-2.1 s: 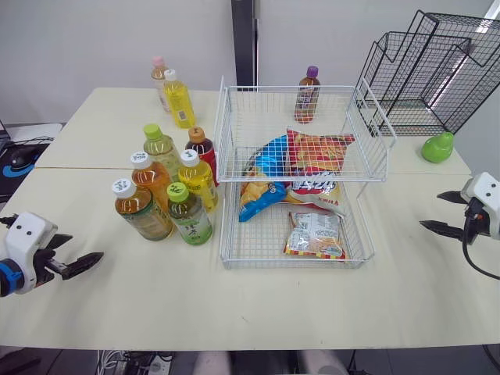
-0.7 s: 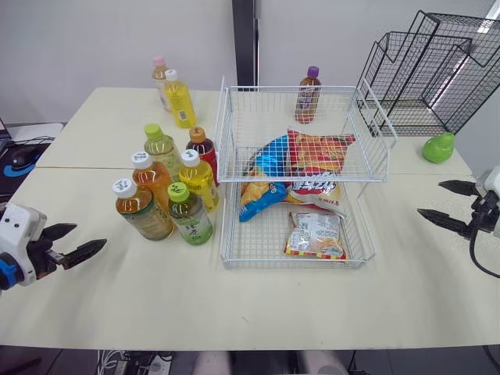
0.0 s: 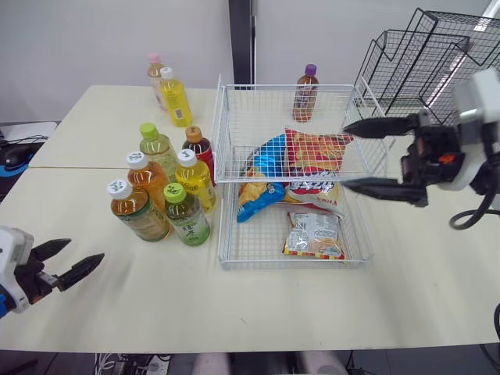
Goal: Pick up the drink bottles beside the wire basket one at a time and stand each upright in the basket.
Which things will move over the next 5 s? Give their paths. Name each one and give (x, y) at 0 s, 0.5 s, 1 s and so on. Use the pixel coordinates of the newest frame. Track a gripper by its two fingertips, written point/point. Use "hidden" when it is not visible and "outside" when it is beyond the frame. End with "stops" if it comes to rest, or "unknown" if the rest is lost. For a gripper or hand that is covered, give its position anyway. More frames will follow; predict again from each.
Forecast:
tea bottle with dark green label and white cap: (140, 212) (142, 211) (145, 210) (146, 209) (143, 181) (134, 110) (193, 48) (314, 48) (351, 91) (349, 93) (347, 95)
orange drink bottle with white cap: (152, 184) (154, 183) (157, 182) stops
pale green drink bottle with green cap: (160, 154) (163, 153) (165, 153) (166, 152) (168, 152) stops
green tea bottle with printed green cap: (187, 216) (189, 215) (191, 214) (192, 214) (194, 213) stops
yellow drink bottle with white cap: (196, 182) (198, 181) (200, 181) (201, 180) (203, 180) (207, 178) (208, 177) (205, 177) hidden hidden (204, 178)
red-labelled bottle with brown cap: (199, 158) (201, 157) (204, 157) (205, 156) (207, 156) (212, 154) (213, 153) (211, 152) hidden hidden (210, 154)
left gripper: (71, 240)/(105, 255) (88, 207)/(126, 219) (104, 174)/(147, 182) (121, 167)/(152, 173) (129, 139)/(146, 142) (127, 52)/(138, 53) (125, 0)/(133, 0) outside (366, 33)/(380, 48) (333, 29)/(348, 53) (282, 42)/(299, 72)
right gripper: (342, 130)/(341, 184) (335, 138)/(335, 192) (328, 147)/(330, 200) (326, 150)/(329, 202) (338, 147)/(338, 198) (366, 142)/(359, 191) (397, 140)/(380, 187) (425, 138)/(394, 181) (432, 132)/(392, 171) (426, 134)/(388, 173) (410, 134)/(376, 177)

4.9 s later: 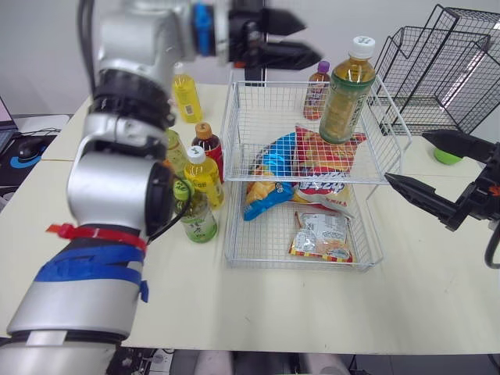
orange drink bottle with white cap: (159, 180) (166, 178) (170, 177) (169, 177) (168, 177) (167, 177) (153, 159) (125, 80) (183, 27) (265, 33) (290, 65)
pale green drink bottle with green cap: (170, 149) (176, 148) (181, 148) (178, 148) (177, 148) (176, 148) (178, 148) (179, 146) (175, 146) stops
green tea bottle with printed green cap: (195, 213) (199, 209) stops
yellow drink bottle with white cap: (203, 179) (208, 177) (213, 175) (211, 176) stops
red-labelled bottle with brown cap: (209, 154) (213, 152) (219, 152) (217, 153) (216, 153) (214, 153) (216, 152) (217, 151) (215, 150) stops
left gripper: (306, 27)/(323, 57) (184, 102)/(205, 130) (122, 152)/(149, 166) (133, 139)/(167, 150) (143, 136)/(176, 144) (153, 141)/(174, 147) (145, 119)/(162, 129) outside outside outside outside
right gripper: (422, 134)/(384, 175) (364, 134)/(345, 186) (333, 173)/(321, 225) (334, 173)/(321, 223) (333, 176)/(321, 226) (332, 177)/(322, 228) (341, 159)/(327, 209) (348, 146)/(331, 193) (352, 143)/(332, 188) (360, 138)/(336, 185) (369, 134)/(343, 182)

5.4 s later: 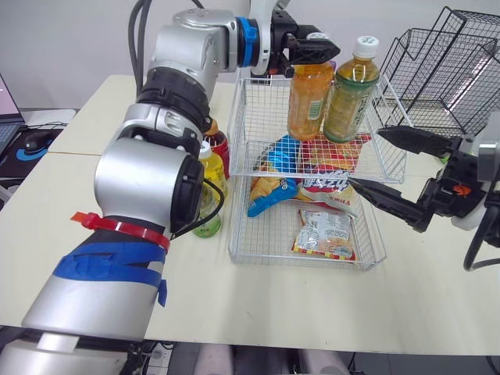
pale green drink bottle with green cap: (173, 146) (173, 146) (172, 147) (180, 146) (175, 147) (176, 147) (176, 148) (200, 119) (228, 83) (257, 47) (269, 78)
left gripper: (328, 36)/(341, 50) (243, 43)/(261, 61) (159, 50)/(181, 73) (124, 123)/(153, 140) (151, 112)/(181, 123) (159, 114)/(182, 122) (167, 115)/(183, 121) (197, 83)/(211, 86) (232, 41)/(245, 43) (267, 0)/(279, 0) (283, 25)/(297, 37)
right gripper: (377, 131)/(348, 180) (382, 127)/(353, 175) (387, 123)/(358, 170) (365, 115)/(341, 162) (360, 134)/(338, 187) (358, 140)/(337, 194) (356, 146)/(335, 201) (362, 144)/(339, 196) (371, 140)/(344, 187) (379, 135)/(350, 179) (388, 132)/(356, 176)

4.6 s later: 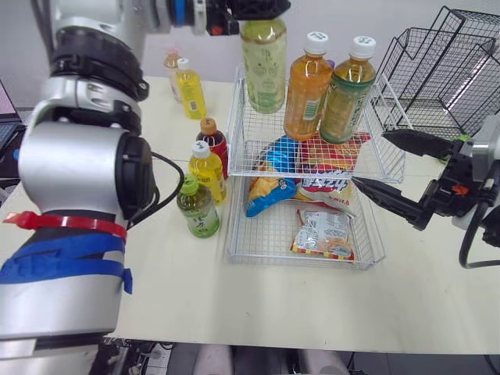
pale green drink bottle with green cap: (264, 58) (270, 84) (267, 83) (271, 84) (274, 85) (272, 87) (272, 87) (272, 87) (275, 86) stops
green tea bottle with printed green cap: (199, 206) (199, 206) (197, 207) (200, 206) (203, 206) (202, 206) (201, 207) (201, 209) (188, 119) (261, 70) (337, 97)
left gripper: (280, 0)/(291, 5) (284, 31)/(298, 45) (250, 3)/(273, 26) (182, 89)/(203, 112) (137, 159)/(159, 180) (182, 160)/(214, 177) (186, 167)/(221, 179) (194, 174)/(214, 183) (179, 54)/(197, 69) (271, 3)/(287, 10) (371, 30)/(384, 51)
right gripper: (382, 134)/(352, 178) (389, 131)/(357, 175) (387, 134)/(358, 178) (357, 154)/(337, 202) (330, 175)/(319, 228) (319, 201)/(314, 259) (320, 198)/(314, 256) (321, 190)/(314, 246) (339, 174)/(325, 222) (368, 167)/(347, 211) (409, 161)/(380, 206)

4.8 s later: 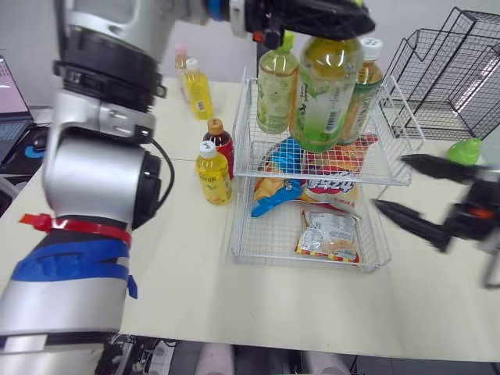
green tea bottle with printed green cap: (327, 82) (352, 120) (348, 118) (348, 118) (351, 120) stops
yellow drink bottle with white cap: (214, 174) (209, 174) (208, 175) (210, 175) (213, 175) (214, 174) (213, 174) (211, 174) (194, 147) (201, 75) (240, 43)
left gripper: (362, 6)/(376, 25) (384, 66)/(397, 89) (370, 40)/(378, 74) (279, 43)/(291, 78) (203, 100)/(224, 123) (191, 132)/(221, 145) (197, 135)/(223, 144) (204, 139)/(218, 145) (186, 100)/(201, 109) (167, 43)/(184, 53) outside
right gripper: (399, 158)/(373, 202) (423, 165)/(392, 213) (420, 165)/(388, 215) (390, 169)/(361, 222) (365, 175)/(339, 230) (360, 179)/(336, 237) (359, 182)/(337, 240) (361, 181)/(339, 239) (365, 175)/(343, 232) (374, 169)/(348, 221) (388, 167)/(357, 215)

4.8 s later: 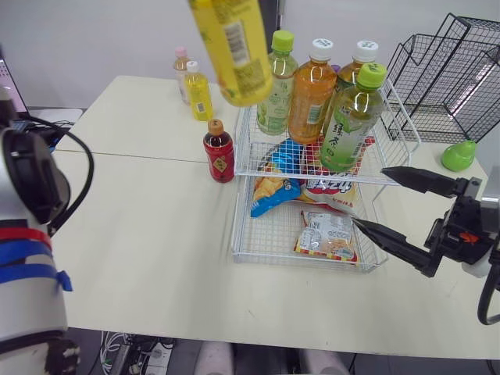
yellow drink bottle with white cap: (230, 31) (255, 61) (280, 92) (300, 116) stops
red-labelled bottle with brown cap: (220, 152) (218, 152) (217, 152) (216, 152) (215, 152) (215, 152) (216, 152) (217, 152) (217, 152) (211, 139) (173, 69)
left gripper: outside outside outside (319, 49)/(329, 83) (270, 28)/(278, 61) (186, 42)/(204, 66) (169, 83)/(197, 96) (198, 117)/(228, 124) (206, 123)/(231, 129) (204, 104)/(220, 109) (166, 8)/(185, 21)
right gripper: (381, 170)/(352, 219) (398, 161)/(365, 210) (415, 152)/(379, 200) (428, 145)/(389, 193) (419, 140)/(380, 190) (383, 146)/(353, 201) (361, 153)/(335, 210) (360, 155)/(333, 211) (359, 156)/(333, 213) (363, 155)/(335, 212) (363, 167)/(336, 223)

